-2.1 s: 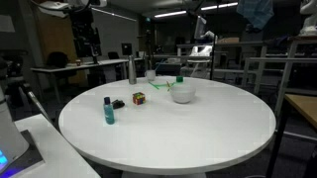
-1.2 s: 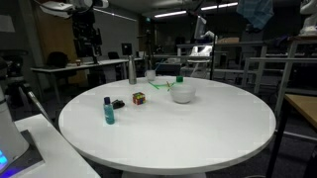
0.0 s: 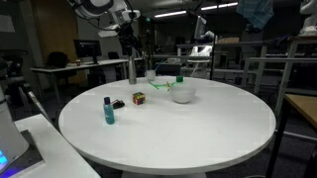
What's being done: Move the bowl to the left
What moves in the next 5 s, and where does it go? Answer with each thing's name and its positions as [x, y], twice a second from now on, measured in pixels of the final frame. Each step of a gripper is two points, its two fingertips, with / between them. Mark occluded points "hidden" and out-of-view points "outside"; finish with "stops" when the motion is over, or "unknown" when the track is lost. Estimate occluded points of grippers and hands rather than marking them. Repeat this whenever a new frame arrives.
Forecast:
gripper: [141, 58]/[131, 56] [157, 63]/[148, 63] [160, 71]/[152, 70] [163, 73]/[157, 71] [166, 70]/[159, 68] [166, 70]/[160, 68] [170, 72]/[163, 70] [167, 76]/[157, 74] [168, 81]/[155, 78] [171, 85]/[157, 83] [173, 87]/[158, 85]

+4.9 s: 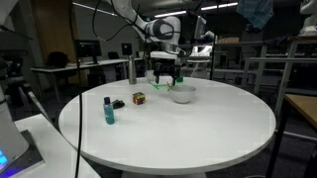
white bowl: [183, 94] [183, 94] [183, 94] [183, 94] [183, 94] [183, 94] [183, 94] [178, 94] stops
gripper: [172, 87]/[158, 84] [175, 88]/[160, 85] [176, 87]/[162, 85] [175, 86]/[161, 83] [175, 87]/[161, 85] [175, 89]/[161, 86] [173, 95]/[159, 92] [168, 98]/[160, 96] [165, 96]/[163, 96] [166, 94]/[164, 94] [165, 93]/[163, 93]

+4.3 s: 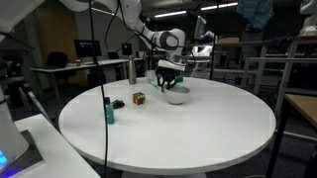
white bowl: [177, 94] [176, 94] [175, 93] [174, 92] [173, 91] [172, 87] [171, 83] [166, 81] [162, 84] [159, 87] [159, 88]
gripper: [166, 95]/[163, 94] [165, 94]/[163, 94] [165, 91]/[163, 90] [165, 89]/[163, 88] [164, 88]/[162, 87] [163, 83]/[161, 83] [161, 79]/[159, 79] [158, 78]/[156, 78] [154, 80]/[153, 80] [151, 85]/[150, 85] [151, 85]/[149, 85]

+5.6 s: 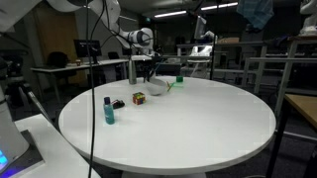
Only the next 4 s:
gripper: [148, 84]/[146, 83] [147, 83]/[145, 83] [149, 84]/[148, 84] [151, 85]/[149, 85] [152, 85]/[151, 86] [155, 84]/[149, 86] [157, 82]/[147, 85] [158, 73]/[149, 77] [155, 55]/[147, 61]

